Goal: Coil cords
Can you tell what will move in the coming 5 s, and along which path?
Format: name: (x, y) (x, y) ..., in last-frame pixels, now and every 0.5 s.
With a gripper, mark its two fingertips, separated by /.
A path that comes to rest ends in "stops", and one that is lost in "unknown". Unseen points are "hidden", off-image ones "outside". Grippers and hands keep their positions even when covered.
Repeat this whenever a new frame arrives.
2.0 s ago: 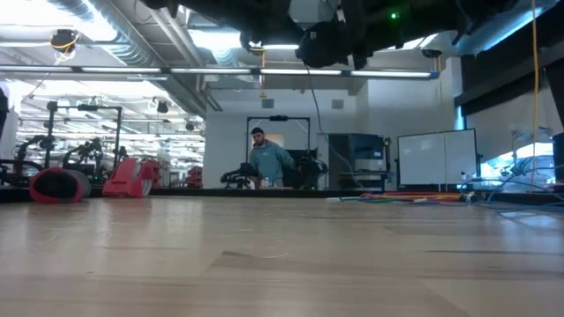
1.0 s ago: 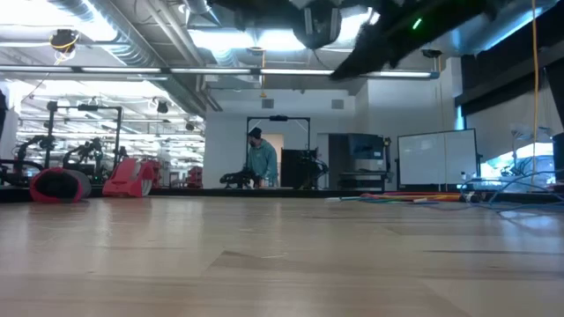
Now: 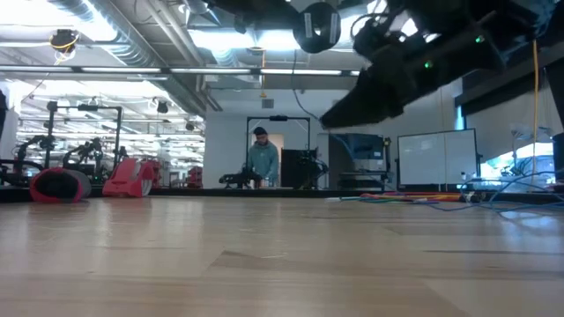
black spool: (316, 28) (316, 29) (316, 29) (316, 29) (318, 28) (311, 43) (303, 56) (296, 67) (301, 69) (307, 65) (313, 56)
blue cord: (452, 192) (452, 192) (452, 192) (449, 194) (455, 192) (460, 186) (464, 182) (465, 174) (466, 175) (464, 183) (457, 191)
robot's left gripper: (306, 24)/(306, 23) (306, 24)/(306, 24) (306, 24)/(306, 24) (306, 25)/(306, 25) (306, 23)/(307, 23) (303, 33)/(304, 33) (291, 47)/(292, 47) (288, 56)/(288, 56) (294, 60)/(294, 60) (299, 56)/(299, 56) (305, 47)/(305, 46)
robot's right gripper: (321, 116)/(323, 121) (319, 117)/(319, 123) (310, 126)/(312, 129) (317, 134)/(317, 134) (348, 126)/(349, 126) (371, 88)/(371, 88) (372, 74)/(372, 74) (380, 48)/(380, 48) (347, 23)/(348, 23) (317, 27)/(317, 27) (300, 60)/(300, 60)

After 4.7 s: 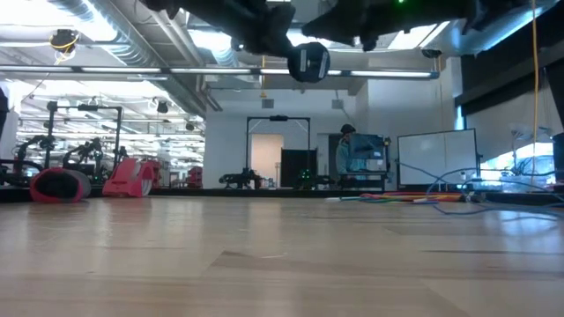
black spool: (308, 63) (316, 51) (311, 54) (310, 48) (310, 48) (310, 48) (311, 46) (312, 43) (314, 40) (316, 37) (308, 62)
blue cord: (463, 185) (454, 195) (450, 199) (449, 198) (447, 199) (445, 199) (445, 199) (445, 199) (447, 199) (451, 199) (457, 190)
robot's left gripper: (300, 55)/(300, 55) (306, 43)/(306, 43) (297, 47)/(298, 47) (296, 45)/(297, 45) (296, 47)/(297, 47) (297, 45)/(297, 45) (298, 41)/(299, 41) (299, 38)/(299, 38) (299, 39)/(299, 39) (301, 34)/(301, 34) (293, 58)/(293, 58)
robot's right gripper: (305, 32)/(305, 32) (305, 81)/(305, 81) (342, 110)/(342, 110) (351, 108)/(357, 101) (386, 58)/(392, 54) (377, 107)/(381, 108) (366, 117)/(370, 118) (329, 133)/(335, 133) (324, 147)/(326, 145) (347, 144)/(347, 144) (366, 119)/(367, 119)

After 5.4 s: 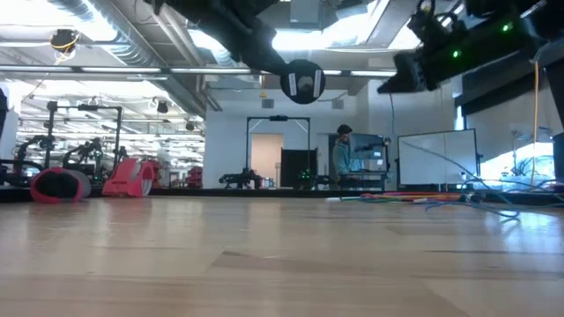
black spool: (302, 82) (303, 85) (304, 88) (308, 83) (313, 73) (316, 68) (316, 68) (316, 68) (316, 67) (316, 66) (316, 48)
blue cord: (462, 183) (450, 186) (438, 189) (428, 191) (418, 193) (422, 196) (415, 199) (411, 201) stops
robot's left gripper: (291, 74)/(291, 74) (290, 82)/(290, 82) (293, 82)/(293, 82) (297, 75)/(297, 75) (300, 68)/(300, 68) (304, 64)/(304, 64) (303, 65)/(304, 65) (303, 62)/(303, 62) (303, 61)/(303, 61) (303, 62)/(303, 62) (301, 46)/(302, 46)
robot's right gripper: (379, 89)/(379, 89) (354, 33)/(354, 33) (304, 26)/(305, 26) (293, 39)/(293, 39) (293, 57)/(293, 57) (306, 95)/(306, 95) (322, 99)/(324, 100) (352, 135)/(353, 132) (312, 124)/(315, 121) (296, 126)/(299, 122) (314, 141)/(314, 141)

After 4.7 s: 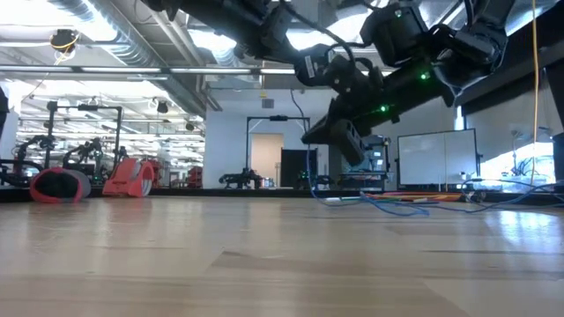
black spool: (316, 65) (309, 56) (297, 72) (297, 80) (301, 82) (303, 78) (306, 73) (308, 70) stops
robot's left gripper: (303, 60)/(303, 60) (293, 50)/(293, 50) (283, 67)/(284, 67) (284, 77)/(284, 77) (289, 75)/(290, 75) (290, 75)/(290, 75) (295, 65)/(295, 65) stops
robot's right gripper: (305, 138)/(305, 137) (327, 147)/(328, 146) (344, 103)/(344, 103) (333, 62)/(333, 62) (307, 61)/(307, 61) (286, 80)/(286, 80) (312, 114)/(313, 113) (339, 92)/(342, 90) (331, 122)/(334, 121) (311, 142)/(317, 141) (313, 138)/(313, 138)

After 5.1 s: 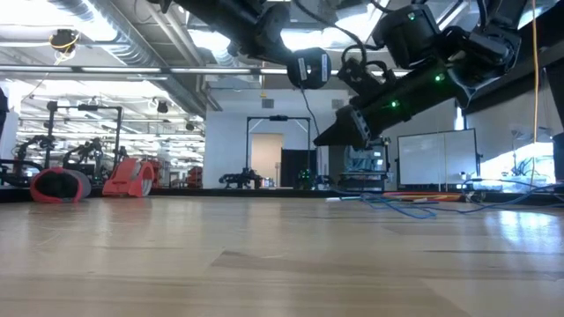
black spool: (309, 68) (304, 70) (298, 73) (296, 77) (297, 75) (298, 74) (301, 84) (317, 133) (334, 184) stops
blue cord: (404, 201) (406, 194) (409, 186) (414, 173) (397, 178) (391, 182) (393, 184) (401, 190) (410, 195) stops
robot's left gripper: (296, 63)/(297, 63) (288, 62)/(288, 62) (285, 67)/(286, 67) (284, 72)/(284, 72) (285, 70)/(285, 70) (285, 69)/(286, 69) (288, 66)/(288, 66) (289, 61)/(289, 61) (288, 63)/(289, 63) (291, 72)/(295, 70) (325, 131)/(332, 128)
robot's right gripper: (316, 140)/(317, 140) (334, 132)/(334, 132) (343, 92)/(343, 92) (327, 54)/(328, 54) (311, 47)/(311, 47) (282, 54)/(282, 55) (293, 102)/(293, 102) (313, 123)/(314, 122) (312, 130)/(316, 126) (361, 118)/(362, 116) (379, 137)/(381, 135)

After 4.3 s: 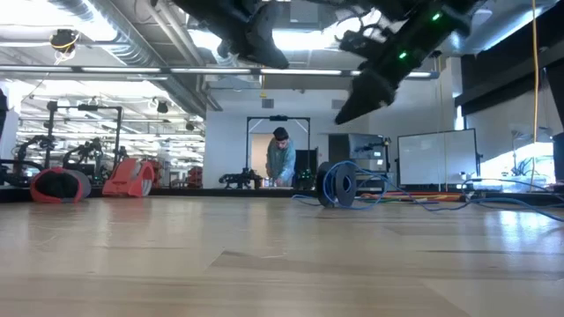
black spool: (336, 184) (333, 185) (331, 186) (329, 187) (322, 183) (314, 144) (325, 97) (311, 77) (299, 72) (299, 69) (300, 66)
robot's left gripper: (286, 68)/(288, 68) (305, 107)/(312, 105) (319, 163)/(327, 162) (314, 167)/(322, 166) (316, 172)/(316, 172) (311, 129)/(311, 129) (317, 83)/(317, 83) (295, 77)/(296, 77) (289, 63)/(289, 63) (289, 63)/(289, 63) (291, 57)/(291, 57)
robot's right gripper: (338, 120)/(340, 117) (381, 140)/(383, 138) (374, 127)/(376, 126) (372, 125)/(374, 124) (374, 128)/(376, 127) (375, 124)/(376, 124) (374, 114)/(370, 117) (353, 128)/(352, 127) (323, 112)/(324, 108) (307, 129)/(309, 124) (309, 114)/(310, 110)

